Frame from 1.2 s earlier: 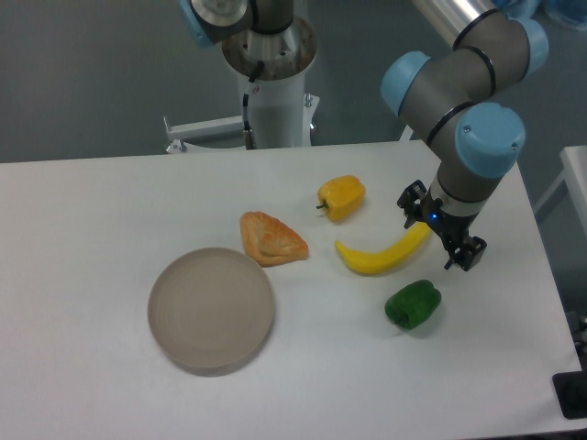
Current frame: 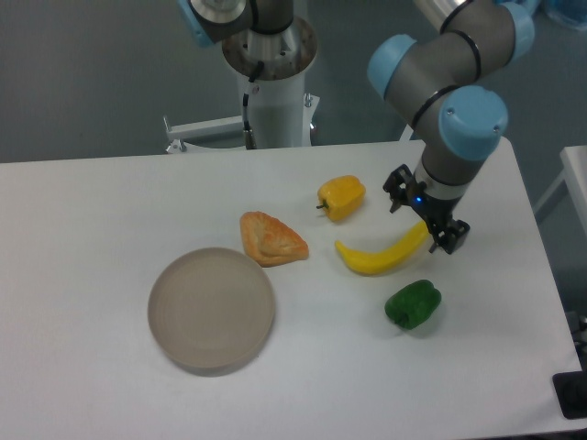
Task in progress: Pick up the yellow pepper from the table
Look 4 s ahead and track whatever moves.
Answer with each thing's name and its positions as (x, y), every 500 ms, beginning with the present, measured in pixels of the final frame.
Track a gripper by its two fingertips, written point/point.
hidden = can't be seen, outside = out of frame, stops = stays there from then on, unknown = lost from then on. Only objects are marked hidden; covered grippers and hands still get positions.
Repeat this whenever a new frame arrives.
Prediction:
yellow bell pepper: (341, 197) (341, 197) (341, 197) (341, 197) (341, 197) (352, 195) (373, 200) (399, 223) (402, 236)
gripper: (436, 250)/(400, 213) (399, 218)/(368, 182) (369, 199)/(340, 166) (358, 203)/(330, 171) (351, 210)/(325, 179) (350, 203)/(346, 199) (374, 196)/(370, 192) (405, 231)/(401, 227) (406, 241)/(403, 237)

